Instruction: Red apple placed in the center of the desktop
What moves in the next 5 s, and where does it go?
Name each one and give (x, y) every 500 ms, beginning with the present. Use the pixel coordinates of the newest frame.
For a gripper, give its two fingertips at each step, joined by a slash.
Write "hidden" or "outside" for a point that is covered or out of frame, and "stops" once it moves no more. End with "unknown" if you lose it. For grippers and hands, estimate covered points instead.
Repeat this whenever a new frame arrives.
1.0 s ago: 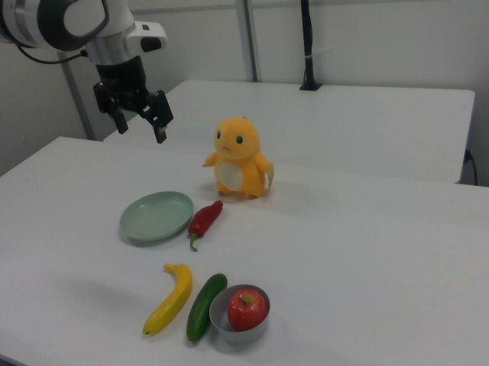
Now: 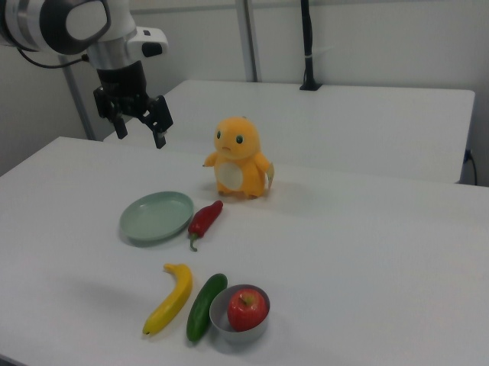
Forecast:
red apple: (248, 310) (248, 310) (248, 310) (248, 310) (248, 310) (248, 310) (247, 310) (247, 309) (246, 309) (231, 289) (199, 248)
gripper: (161, 147)/(127, 138) (160, 177)/(122, 170) (195, 240)/(156, 234) (245, 271)/(206, 262) (265, 297)/(225, 286) (267, 309)/(227, 300) (265, 313)/(225, 304) (263, 314)/(226, 306) (260, 314)/(230, 308) (259, 301)/(230, 295) (228, 235)/(197, 230)

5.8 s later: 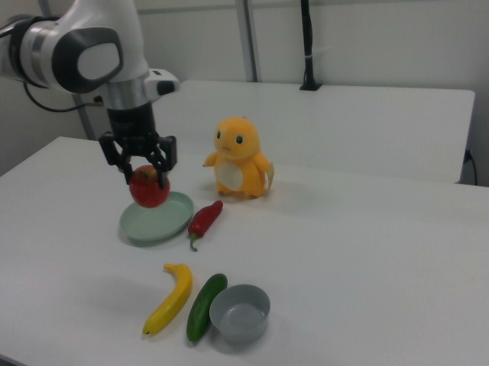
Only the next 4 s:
red apple: (149, 186) (135, 205) (120, 224) (115, 236) (117, 243) stops
gripper: (163, 186)/(134, 184) (123, 189)/(97, 186) (124, 224)/(99, 221) (128, 240)/(104, 237) (131, 244)/(104, 241) (134, 241)/(101, 237) (123, 211)/(90, 207) (116, 155)/(82, 150) (134, 148)/(100, 138)

